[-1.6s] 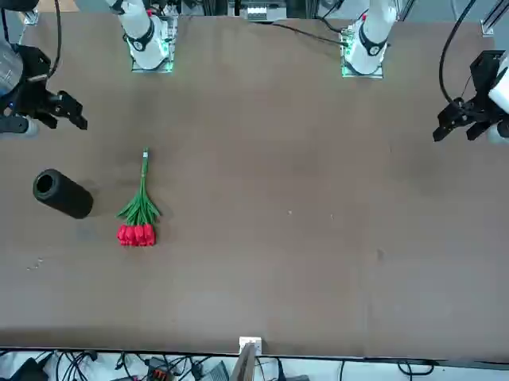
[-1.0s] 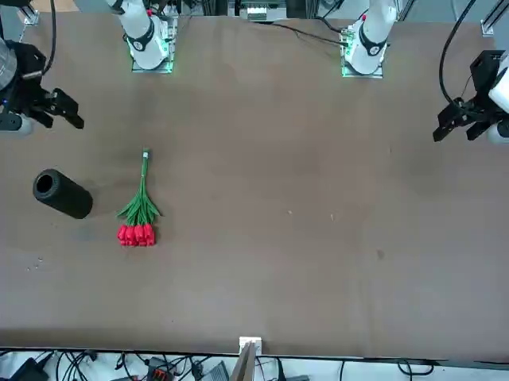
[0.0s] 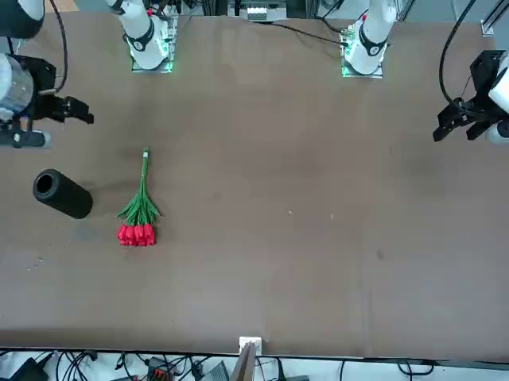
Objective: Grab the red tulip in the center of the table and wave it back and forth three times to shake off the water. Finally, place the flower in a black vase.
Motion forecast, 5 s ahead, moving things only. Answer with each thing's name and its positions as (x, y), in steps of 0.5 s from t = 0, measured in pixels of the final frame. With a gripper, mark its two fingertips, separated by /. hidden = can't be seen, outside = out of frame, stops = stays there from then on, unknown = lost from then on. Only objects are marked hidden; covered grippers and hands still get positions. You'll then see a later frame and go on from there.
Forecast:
red tulip bouquet: (139, 208) (139, 208) (139, 208) (139, 208) (139, 208) (138, 210) (137, 213) (125, 217) (82, 225) (7, 185) (14, 165)
left gripper: (92, 121)/(68, 118) (115, 138)/(99, 140) (139, 158)/(128, 165) (150, 182)/(136, 185) (152, 192)/(136, 193) (150, 195)/(136, 195) (147, 196)/(136, 196) (137, 199)/(128, 197) (104, 202)/(94, 195) (25, 185)/(18, 175) outside

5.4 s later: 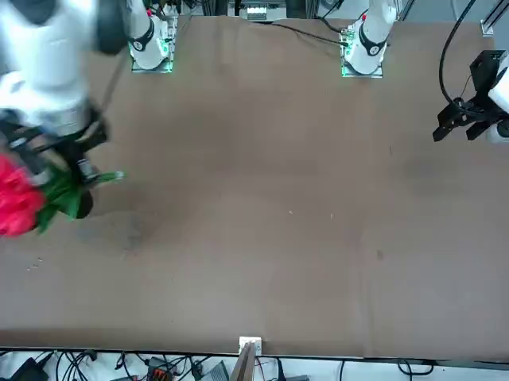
red tulip bouquet: (41, 192) (38, 175) (16, 164) hidden (11, 169) (13, 161) (14, 154) (16, 146) (36, 148) (55, 149) (55, 146)
left gripper: (90, 183)/(84, 175) (88, 172)/(83, 162) (11, 171)/(9, 160) outside outside outside outside outside outside (118, 137)/(114, 126) (118, 137)/(114, 126)

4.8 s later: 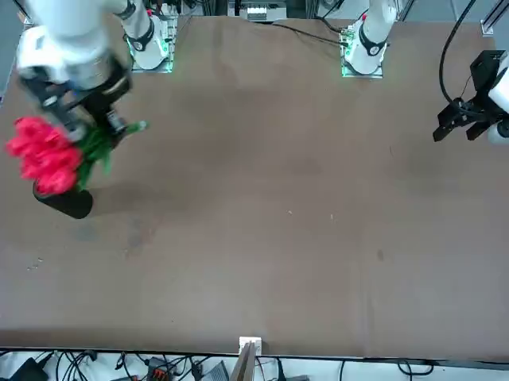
red tulip bouquet: (65, 150) (45, 143) (25, 136) (6, 129) (8, 150) (10, 171) (11, 181) (11, 181) (14, 180) (19, 179) (25, 178)
left gripper: (118, 137)/(114, 126) outside outside outside outside (17, 186)/(18, 176) (18, 185)/(20, 176) (21, 184)/(23, 175) (32, 176)/(31, 168) (53, 162)/(43, 155) (73, 148)/(54, 142)

